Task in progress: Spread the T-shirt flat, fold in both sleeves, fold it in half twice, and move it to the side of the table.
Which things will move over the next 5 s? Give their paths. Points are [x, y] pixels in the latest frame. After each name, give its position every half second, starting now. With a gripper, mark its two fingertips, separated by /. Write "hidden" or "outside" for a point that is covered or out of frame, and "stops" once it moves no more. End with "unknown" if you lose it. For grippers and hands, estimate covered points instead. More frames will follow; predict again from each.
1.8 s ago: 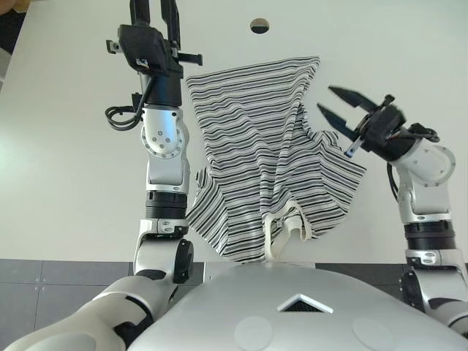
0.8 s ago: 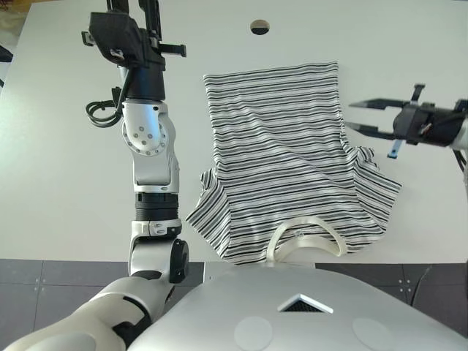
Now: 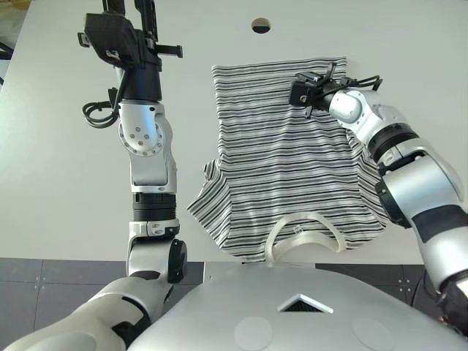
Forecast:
black and white striped T-shirt: [290, 161] [300, 152] [300, 152] [300, 152] [300, 152] [298, 152] [297, 152] [301, 151] stops
left gripper: [110, 0]/[141, 0] [151, 1]/[171, 4] [181, 156]/[191, 159] [191, 171]/[199, 174] [197, 182]/[205, 184] [195, 177]/[201, 179] [195, 159]/[200, 161] [244, 166]/[249, 168] [270, 175]/[274, 177] [261, 173]/[278, 179] [251, 162]/[274, 171]
right gripper: [292, 86]/[295, 75] [306, 59]/[312, 45] [329, 0]/[351, 0] [338, 0]/[360, 0] [345, 0]/[366, 0] [368, 92]/[380, 84] [391, 184]/[396, 175] [393, 190]/[395, 184] [388, 191]/[390, 185] [397, 190]/[402, 179] [397, 189]/[403, 178]

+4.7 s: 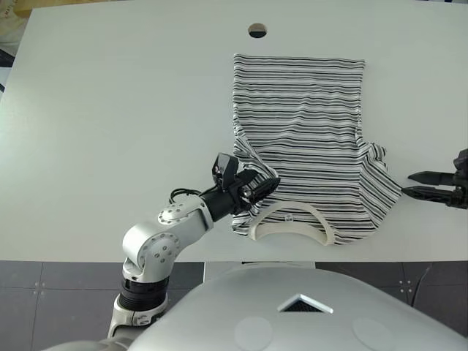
left gripper: [257, 172]/[280, 179] [246, 155]/[269, 165] [235, 138]/[259, 151] [226, 125]/[250, 141] [225, 128]/[249, 143] [222, 161]/[243, 164] [216, 241]/[231, 215] [230, 240]/[246, 216] [240, 220]/[248, 193] [248, 216]/[250, 202] [249, 210]/[251, 205]
right gripper: [401, 190]/[407, 177] [394, 189]/[399, 179] [388, 187]/[392, 180] [371, 186]/[374, 181] [332, 187]/[334, 181] [343, 207]/[342, 194] [386, 252]/[382, 229] [361, 243]/[358, 222] [349, 236]/[346, 215] [344, 229]/[341, 220] [343, 228]/[341, 223]

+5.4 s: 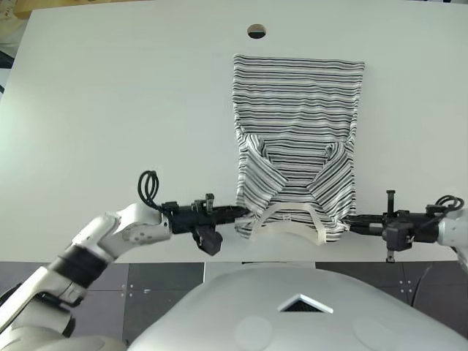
black and white striped T-shirt: [296, 146] [282, 147] [271, 143] [269, 133] [270, 130] [274, 130] [272, 140] [265, 153] stops
left gripper: [249, 216]/[251, 211] [234, 179]/[234, 173] [217, 137]/[216, 131] [209, 99]/[211, 97] [195, 88]/[205, 93] [225, 136]/[230, 128] [235, 145]/[237, 134] [214, 102]/[218, 97] [203, 218]/[201, 192] [222, 211]/[226, 189] [226, 206]/[228, 191]
right gripper: [343, 226]/[341, 219] [339, 174]/[339, 166] [331, 122]/[332, 114] [321, 93]/[324, 84] [323, 92]/[332, 75] [311, 118]/[311, 104] [291, 160]/[285, 146] [276, 168]/[272, 148] [345, 209]/[347, 177] [317, 216]/[313, 192] [307, 210]/[303, 193]

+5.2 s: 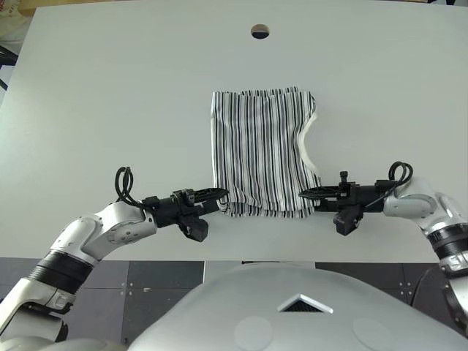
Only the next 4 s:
black and white striped T-shirt: [265, 153] [257, 170] [254, 177] [251, 163] [249, 158] [248, 155] [246, 149] [359, 136] [448, 114]
left gripper: [227, 203]/[229, 192] [229, 229]/[231, 222] [215, 215]/[216, 208] [200, 175]/[199, 169] [198, 148]/[199, 147] [199, 124]/[204, 129] [201, 104]/[208, 115] [199, 99]/[207, 109] [184, 87]/[194, 96]
right gripper: [303, 207]/[298, 194] [303, 216]/[298, 208] [308, 200]/[305, 191] [297, 155]/[297, 145] [277, 150]/[277, 138] [254, 155]/[254, 142] [234, 153]/[233, 139] [347, 135]/[350, 124] outside

